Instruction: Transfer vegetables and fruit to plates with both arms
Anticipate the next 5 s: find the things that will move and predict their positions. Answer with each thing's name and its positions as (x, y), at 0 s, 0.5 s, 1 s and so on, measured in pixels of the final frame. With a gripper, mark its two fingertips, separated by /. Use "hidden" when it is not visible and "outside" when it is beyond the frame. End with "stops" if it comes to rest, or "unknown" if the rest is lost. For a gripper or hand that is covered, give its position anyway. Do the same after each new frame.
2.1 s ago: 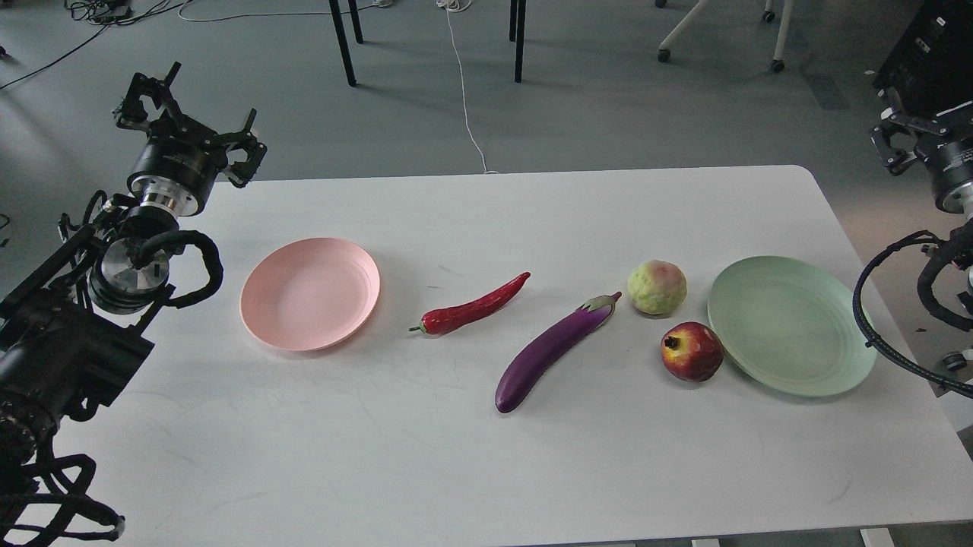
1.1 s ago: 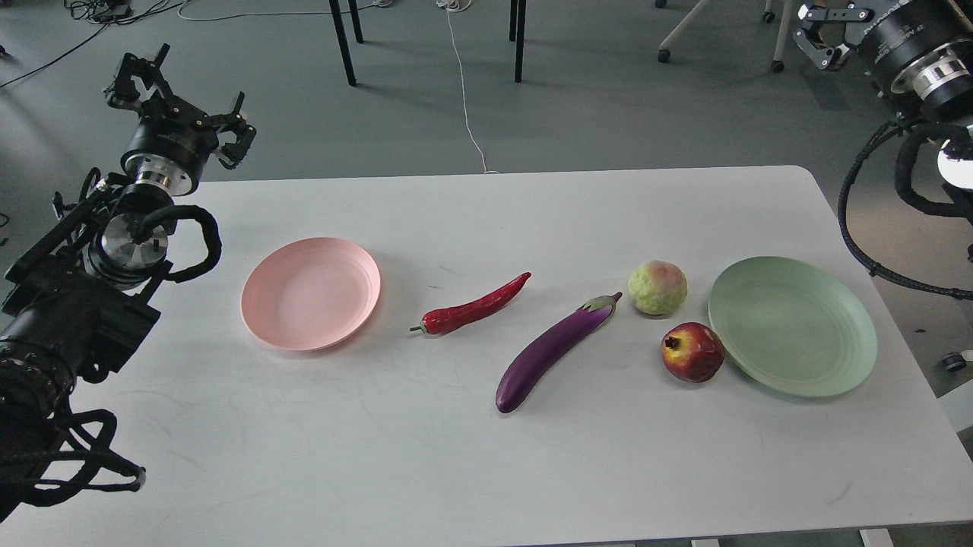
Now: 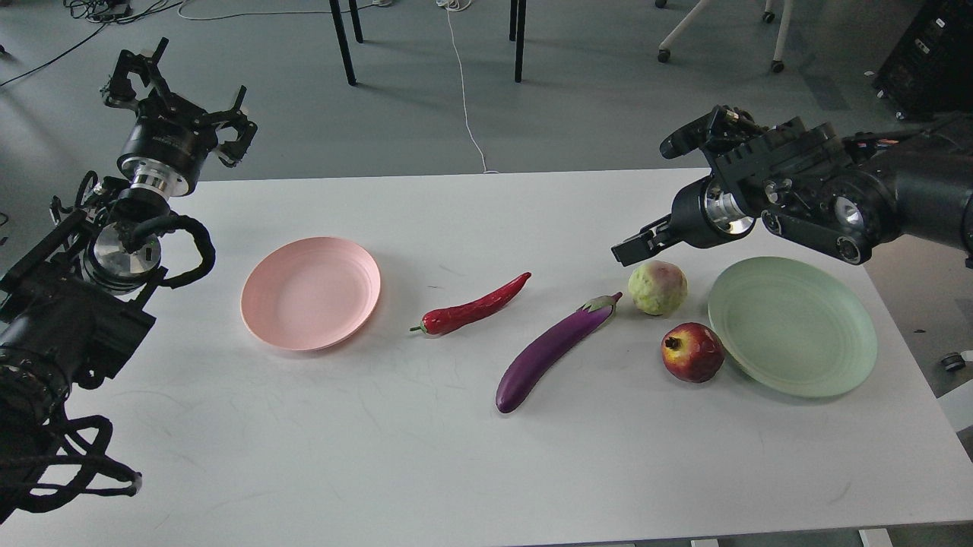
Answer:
green-pink peach: (657, 287) (658, 287) (683, 263) (756, 245) (815, 316) (815, 330) stops
red pomegranate: (692, 352) (692, 352) (692, 352) (692, 352) (692, 352) (692, 352) (692, 352) (692, 353) (691, 353) (708, 327) (766, 267)
robot's left gripper: (162, 42)/(236, 83) (158, 48)/(231, 88) (155, 49)/(228, 90) (153, 46)/(226, 87) (155, 48)/(229, 88) (129, 52)/(206, 89) (125, 50)/(202, 88) (124, 51)/(201, 89) (114, 54)/(191, 92) stops
robot's right gripper: (621, 263)/(665, 239) (642, 290)/(675, 271) (656, 265)/(683, 251) (775, 242)/(808, 234) (794, 311)/(844, 305) (779, 270)/(834, 260) (670, 331)/(711, 300) (666, 359)/(703, 324) (660, 378)/(690, 346) (664, 319)/(687, 299) (758, 288)/(793, 271)

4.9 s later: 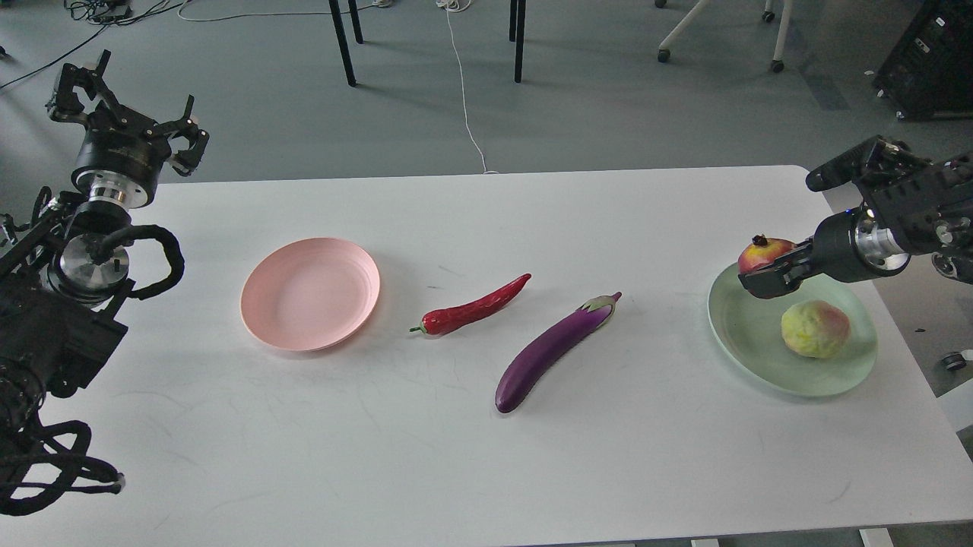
red pomegranate: (768, 264) (760, 274) (755, 277) stops
purple eggplant: (553, 348) (553, 348) (553, 348) (553, 348) (553, 348) (553, 348) (553, 348) (549, 339) (438, 273) (339, 266) (288, 278)
robot's left gripper: (104, 54)/(183, 92) (110, 53)/(188, 92) (113, 47)/(191, 86) outside/(260, 44) (502, 86)/(473, 130) (569, 323)/(537, 274) (542, 367)/(517, 324) (537, 352)/(530, 341) (465, 283)/(458, 273) (307, 291)/(288, 278) (303, 294)/(260, 269)
robot's right gripper: (744, 280)/(774, 264) (755, 301)/(801, 281) (726, 252)/(777, 235) (714, 33)/(733, 80) outside/(866, 55) outside/(954, 118) outside/(951, 142) outside/(952, 144) outside outside outside

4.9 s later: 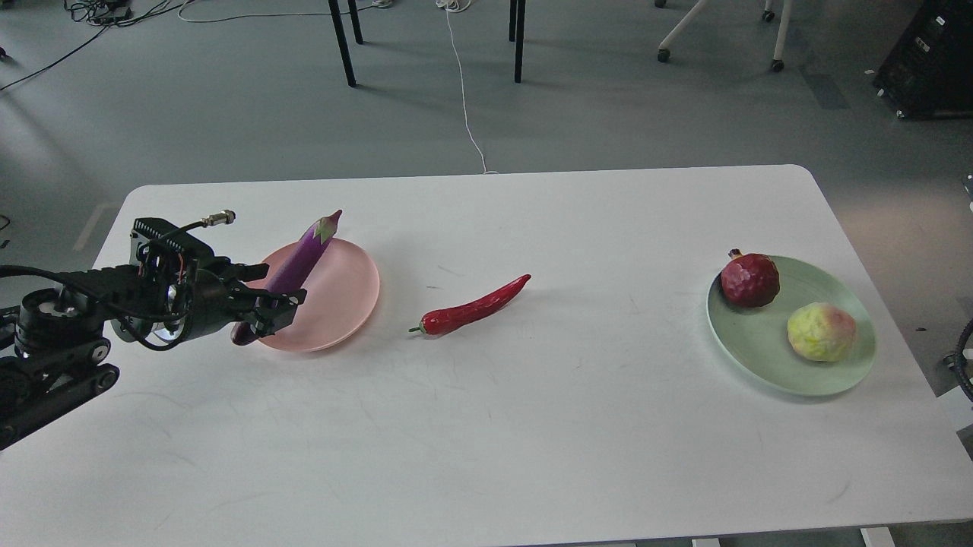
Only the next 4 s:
red chili pepper: (474, 308) (474, 308) (474, 308) (463, 307) (442, 293) (362, 279) (332, 298) (335, 308) (335, 308)
robot's left gripper: (302, 299)/(259, 274) (460, 247)/(422, 215) (493, 327)/(472, 301) (474, 334)/(456, 312) (456, 312)/(446, 300) (343, 280)/(331, 267) (349, 308)/(310, 270) (384, 62)/(357, 99) outside/(293, 39)
robot's right gripper: outside outside outside outside outside outside outside outside outside/(927, 43)

